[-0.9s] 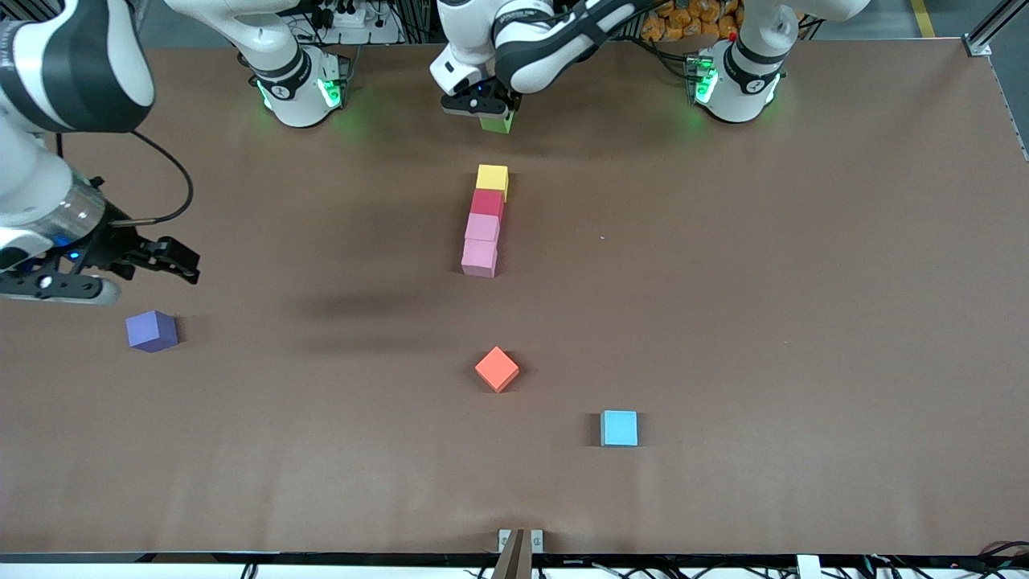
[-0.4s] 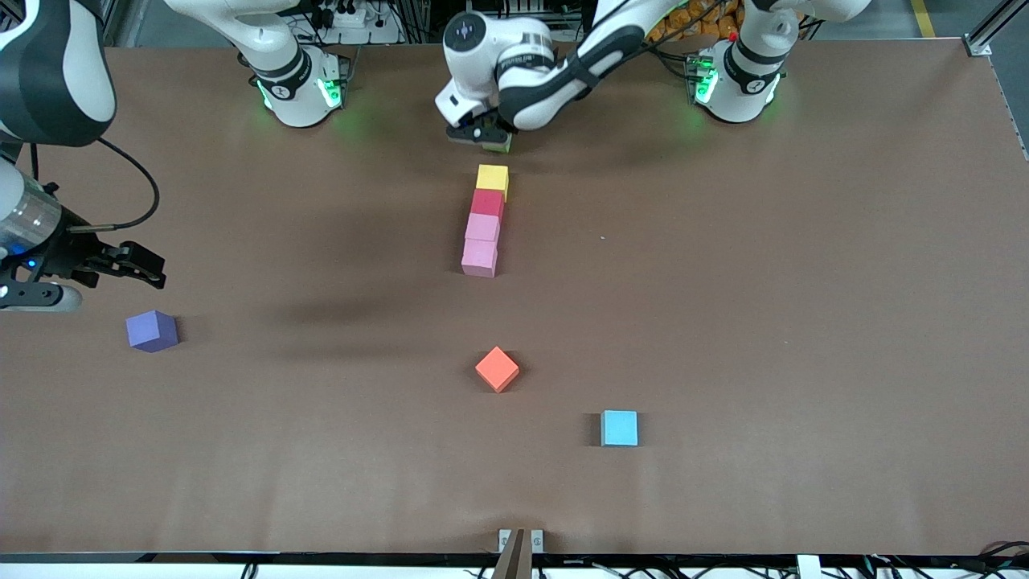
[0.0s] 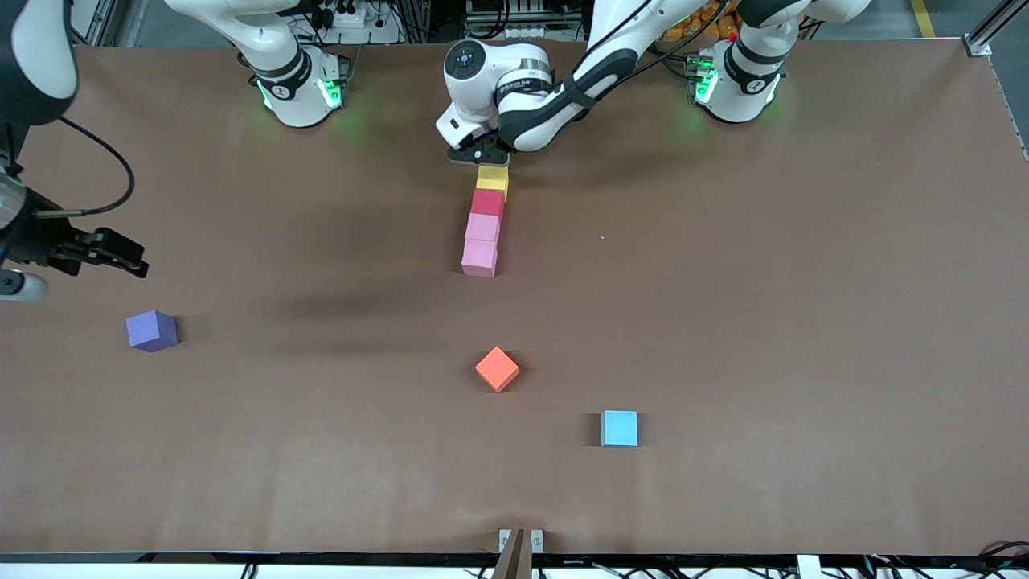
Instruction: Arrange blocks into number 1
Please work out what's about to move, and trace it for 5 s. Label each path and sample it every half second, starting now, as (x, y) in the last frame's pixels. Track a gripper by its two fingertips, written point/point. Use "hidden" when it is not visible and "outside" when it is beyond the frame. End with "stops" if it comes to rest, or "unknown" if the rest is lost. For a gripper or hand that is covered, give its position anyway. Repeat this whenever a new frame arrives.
robot's left gripper: (481, 152)/(503, 154) (481, 159)/(502, 160) (482, 162)/(503, 164) (477, 163)/(511, 165) (474, 173)/(515, 172) (564, 287)/(615, 275) (674, 343)/(727, 330) (732, 325)/(788, 317) (822, 247)/(887, 246) (866, 207)/(941, 207) (844, 193)/(917, 199)
robot's right gripper: (79, 269)/(141, 271) (74, 267)/(136, 269) (74, 267)/(137, 268) (73, 267)/(136, 267) (73, 266)/(136, 266) (67, 264)/(130, 265) (55, 247)/(120, 247) (41, 235)/(108, 235) stops

